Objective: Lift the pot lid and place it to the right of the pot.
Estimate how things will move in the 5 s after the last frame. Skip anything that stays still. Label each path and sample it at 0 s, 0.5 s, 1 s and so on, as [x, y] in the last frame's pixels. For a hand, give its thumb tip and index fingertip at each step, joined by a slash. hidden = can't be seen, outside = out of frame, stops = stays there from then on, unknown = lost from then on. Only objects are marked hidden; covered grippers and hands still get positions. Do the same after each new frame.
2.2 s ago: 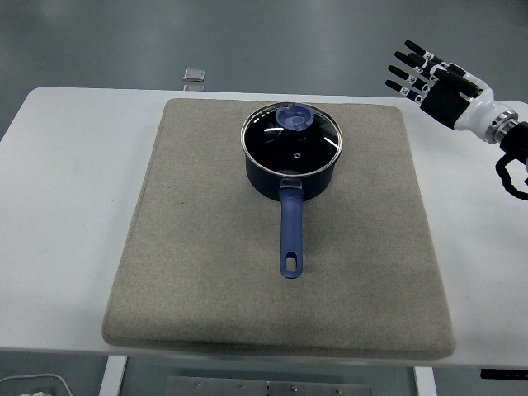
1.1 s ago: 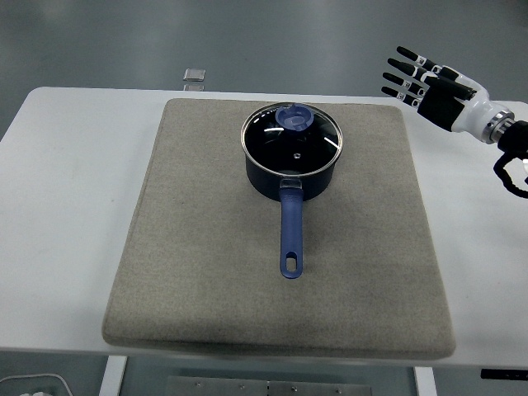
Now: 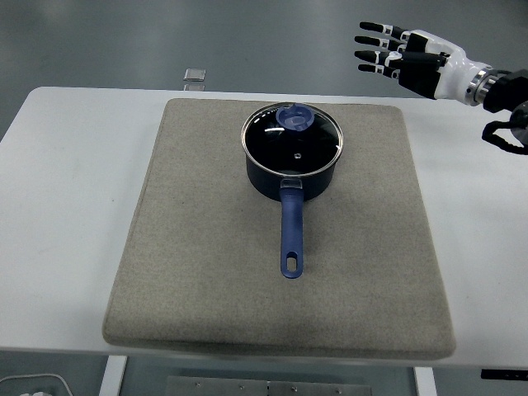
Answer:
glass lid with blue knob: [292, 139] [292, 139] [292, 139] [292, 139] [292, 139] [292, 139] [292, 139] [293, 140] [294, 131] [300, 117] [357, 101]
black and white robot hand: [357, 54]/[361, 25] [336, 67]/[331, 22] [321, 98]/[303, 49] [312, 122]/[281, 75] [312, 129]/[276, 85] [307, 137]/[271, 96] [303, 139]/[272, 107] [302, 139]/[276, 110] [303, 130]/[278, 101] [309, 114]/[284, 86] [364, 97]/[343, 69]

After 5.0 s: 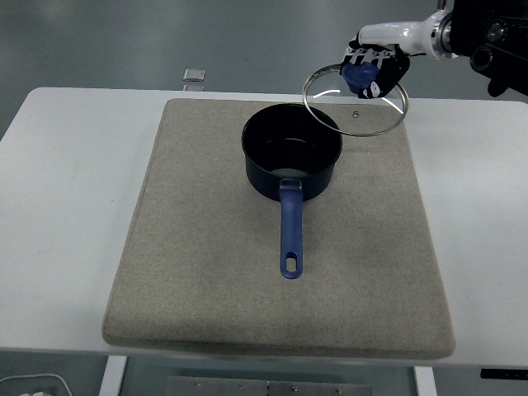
glass lid with blue knob: [356, 100] [385, 121] [388, 137] [381, 150] stops
black and white robot hand: [363, 97]/[342, 68] [391, 117]/[374, 91] [392, 134]/[377, 108] [385, 151]/[370, 117] [375, 148]/[359, 101] [346, 120]/[339, 73] [328, 84]/[332, 47] [333, 58]/[338, 33] [338, 51]/[343, 30] [337, 53]/[341, 33] [334, 56]/[338, 37]

